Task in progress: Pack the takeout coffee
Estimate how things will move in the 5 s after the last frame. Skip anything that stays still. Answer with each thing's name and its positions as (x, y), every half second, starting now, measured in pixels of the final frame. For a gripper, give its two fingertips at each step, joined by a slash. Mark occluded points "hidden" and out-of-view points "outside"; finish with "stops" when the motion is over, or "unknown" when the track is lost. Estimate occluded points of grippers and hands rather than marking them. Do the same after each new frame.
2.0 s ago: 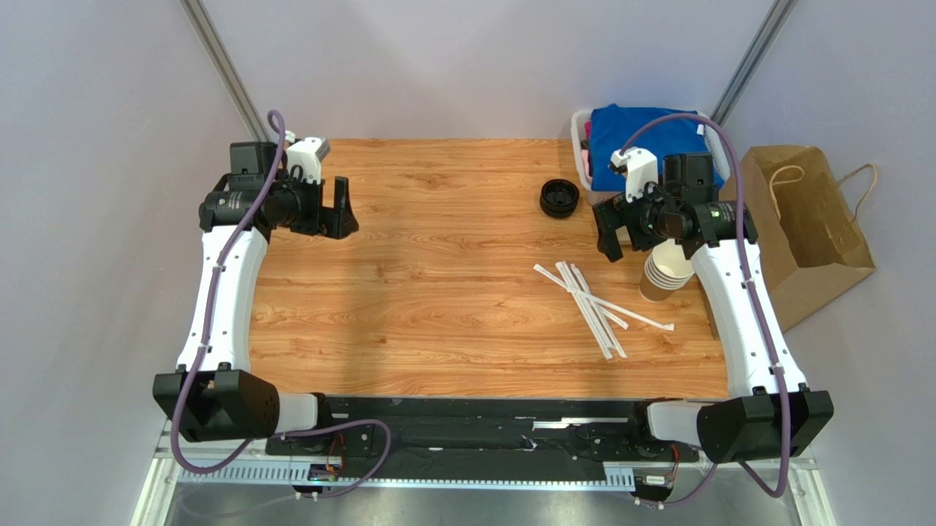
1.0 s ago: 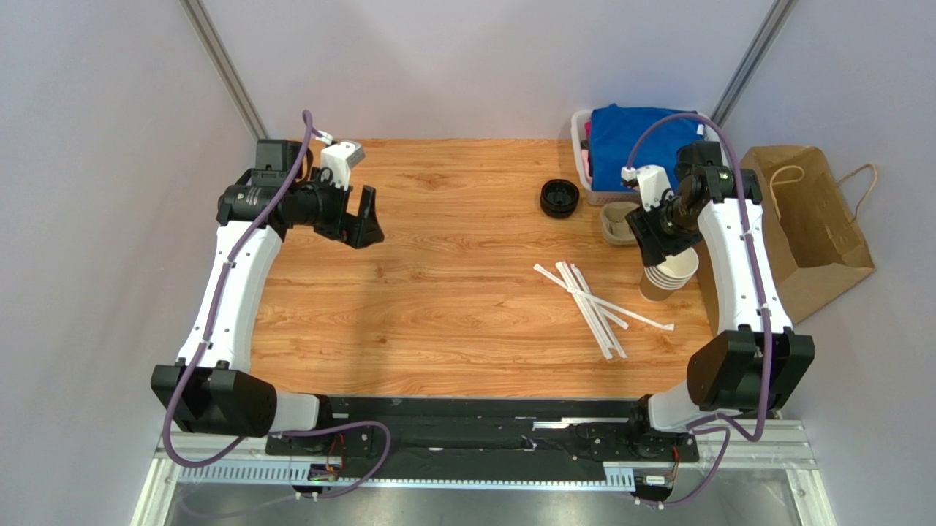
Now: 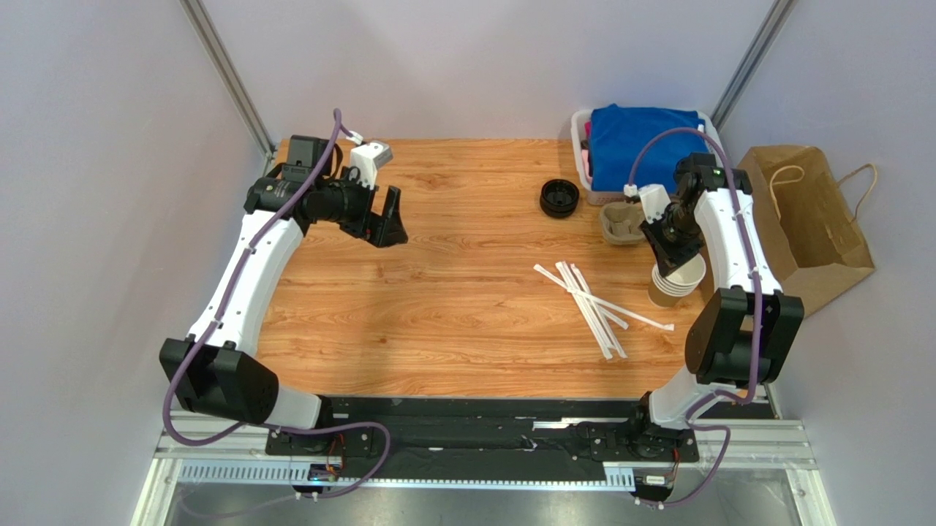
brown paper cup: (676, 275) (676, 273) (684, 258) (658, 189) (516, 239) (466, 274) (455, 280) stops
robot's left gripper: (378, 224)/(408, 239) (395, 231)/(423, 244) (408, 230)/(435, 243) (409, 219)/(437, 228) (329, 216)/(361, 213) (302, 245)/(338, 239) (304, 247)/(340, 239) (308, 242)/(342, 235) (319, 228)/(352, 224) (334, 219)/(366, 217) (345, 213)/(376, 212)
robot's right gripper: (664, 275)/(664, 275) (667, 270)/(667, 270) (676, 255)/(676, 255) (665, 187)/(665, 187) (521, 236)/(521, 236) (464, 277)/(464, 277) (451, 289)/(451, 284) (443, 279)/(452, 246) (553, 191)/(570, 176) (546, 202)/(560, 188) (545, 203)/(556, 192)

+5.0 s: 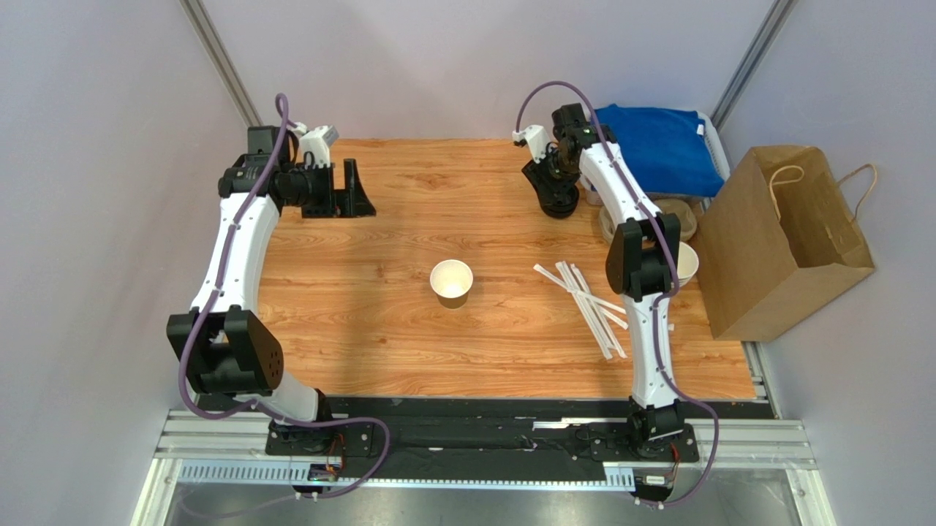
black cup lid: (559, 196) (559, 196) (561, 195) (562, 191) (562, 184) (537, 171) (488, 211) (454, 248) (439, 267) (444, 261) (431, 214)
robot's left gripper: (344, 213)/(376, 212) (348, 201)/(380, 202) (351, 202)/(382, 203) (351, 202)/(382, 204) (351, 202)/(383, 203) (354, 196)/(385, 200) (387, 202)/(404, 242) (444, 248)/(436, 293) (447, 267)/(440, 288) (443, 262)/(442, 272) (439, 220)/(442, 227)
robot's right gripper: (545, 203)/(556, 192) (549, 203)/(557, 196) (552, 202)/(555, 199) (553, 200)/(553, 200) (555, 189)/(555, 189) (538, 178)/(538, 178) (497, 214)/(497, 214) (457, 259)/(457, 259) (444, 278)/(444, 278) (450, 257)/(448, 227) (502, 208)/(518, 181)

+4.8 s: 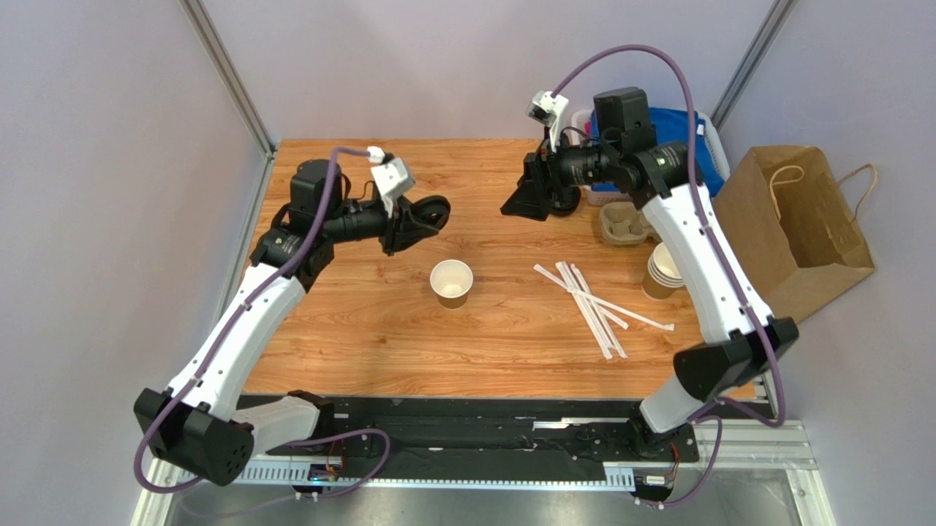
black cup lid: (430, 213) (434, 215) (435, 219) (433, 226) (437, 231) (444, 257) (451, 270) (451, 272) stops
robot's left gripper: (436, 223)/(440, 231) (446, 221)/(449, 224) (446, 230)/(449, 232) (444, 236)/(447, 239) (430, 238)/(442, 246) (354, 228)/(383, 237) (363, 262)/(388, 257) stops
robot's right gripper: (503, 209)/(518, 185) (471, 211)/(485, 181) (448, 218)/(455, 193) (437, 216)/(440, 204) (440, 212)/(440, 212) (453, 235)/(453, 235) (457, 257)/(457, 257) (454, 252)/(454, 252) (457, 259)/(457, 259) (455, 264)/(458, 259) (452, 267)/(461, 250)

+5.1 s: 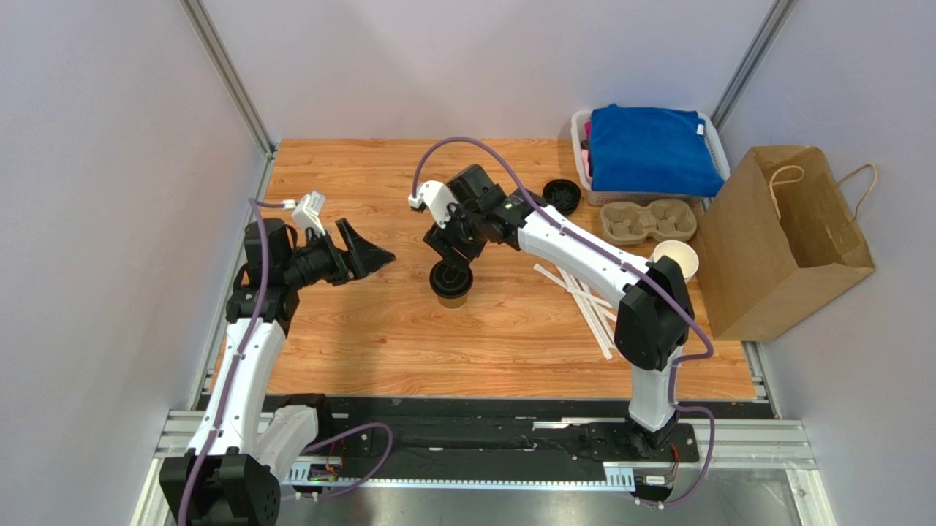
robot's left gripper: (371, 262)/(393, 255) (421, 258)/(423, 257) (449, 271)/(449, 271) (454, 275)/(454, 275) (454, 275)/(454, 275) (451, 277)/(451, 277) (449, 280)/(449, 280) (450, 277)/(450, 277) (432, 255)/(432, 255) (420, 262)/(420, 262) (418, 264)/(418, 264)
robot's right gripper: (450, 262)/(462, 242) (462, 260)/(468, 257) (455, 270)/(457, 271) (458, 277)/(460, 278) (460, 278)/(461, 279) (461, 280)/(462, 281) (461, 280)/(462, 281) (456, 276)/(458, 278) (470, 270)/(476, 271) (486, 293)/(491, 294) (474, 277)/(479, 278)

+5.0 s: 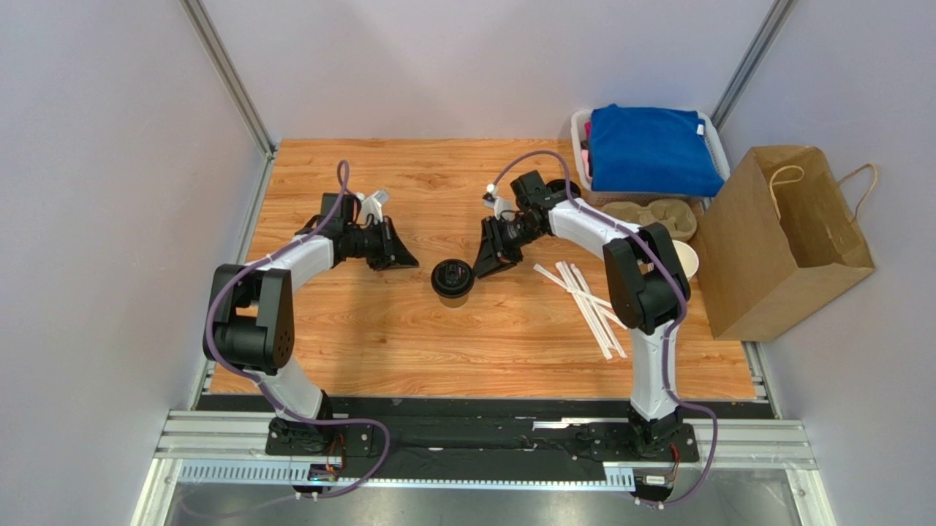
brown paper cup: (452, 283) (445, 286) (460, 286) (481, 281) stops
black cup lid: (452, 278) (443, 280) (460, 281) (481, 275) stops
robot's left gripper: (417, 263)/(417, 263) (415, 276)/(415, 276) (447, 304)/(447, 304) (474, 308)/(474, 307) (455, 252)/(456, 252) (477, 271)/(478, 271) (479, 271)/(479, 271) (479, 274)/(479, 274) (483, 272)/(484, 272) (454, 249)/(454, 249) (443, 256)/(444, 256)
robot's right gripper: (473, 275)/(477, 276) (453, 257)/(458, 259) (493, 249)/(500, 252) (530, 262)/(538, 266) (504, 246)/(509, 250) (484, 267)/(488, 270) (486, 275)/(487, 277) (486, 277)/(487, 278) (482, 272)/(486, 275) (492, 266)/(496, 267) (501, 275)/(506, 275)

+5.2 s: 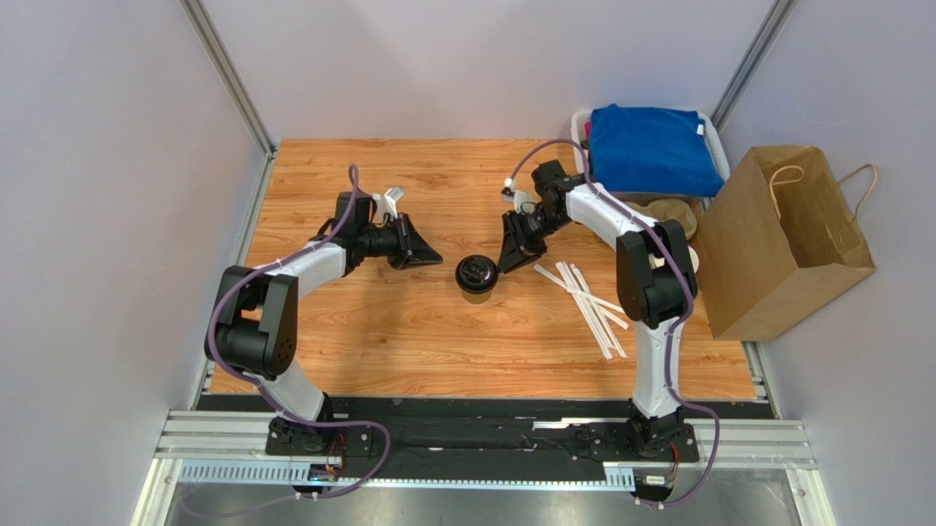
robot's left gripper: (441, 259)/(441, 259) (437, 264)/(437, 264) (432, 266)/(433, 265) (438, 274)/(440, 273) (445, 280)/(447, 279) (436, 278)/(440, 275) (441, 283)/(446, 280) (444, 282)/(448, 280) stops
robot's right gripper: (498, 270)/(503, 271) (480, 256)/(484, 257) (464, 261)/(468, 261) (498, 252)/(503, 254) (491, 273)/(498, 276) (487, 280)/(494, 282) stops

